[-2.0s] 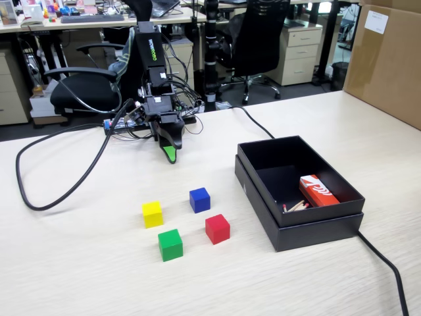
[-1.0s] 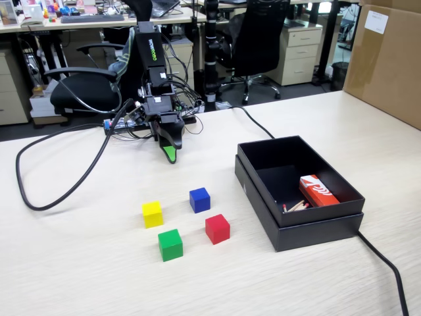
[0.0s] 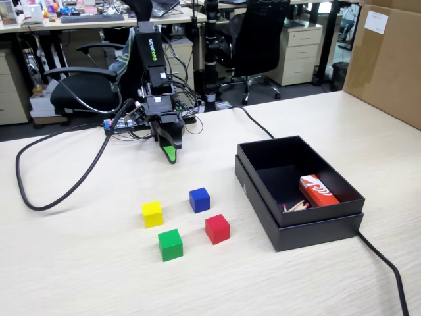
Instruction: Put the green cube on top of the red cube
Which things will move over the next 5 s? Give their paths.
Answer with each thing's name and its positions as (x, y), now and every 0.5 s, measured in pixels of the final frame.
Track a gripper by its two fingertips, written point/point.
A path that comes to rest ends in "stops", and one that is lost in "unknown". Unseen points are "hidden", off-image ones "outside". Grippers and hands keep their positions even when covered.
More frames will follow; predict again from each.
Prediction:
black robot gripper: (173, 163)/(179, 148) (173, 163)/(179, 149) (172, 159)/(178, 154) (169, 159)/(171, 153) (165, 160)/(163, 151) (167, 201)/(166, 203) (170, 224)/(171, 234) (171, 233)/(172, 245) (171, 238)/(172, 250) (168, 239)/(169, 251) (167, 236)/(168, 246)

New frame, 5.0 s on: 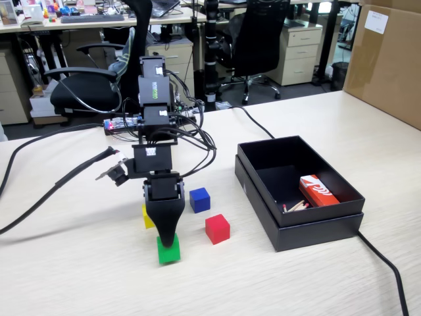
green cube: (168, 249) (185, 188) (206, 196) (218, 202) (217, 205) (216, 207) (216, 208) (216, 209) (218, 210) (221, 214) (224, 217)
black robot gripper: (167, 236)/(168, 246) (183, 177)/(184, 182) (203, 185)/(206, 191) (215, 192)/(218, 198) (214, 195)/(217, 201) (214, 197)/(217, 203) stops

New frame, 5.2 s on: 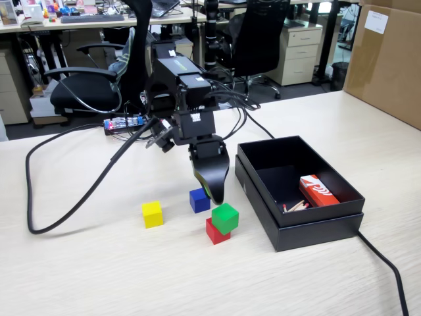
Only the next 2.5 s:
black robot gripper: (212, 199)/(219, 203) (196, 161)/(202, 156) (176, 149)/(180, 143) (172, 160)/(175, 154) (172, 164)/(176, 148) (172, 164)/(176, 148)

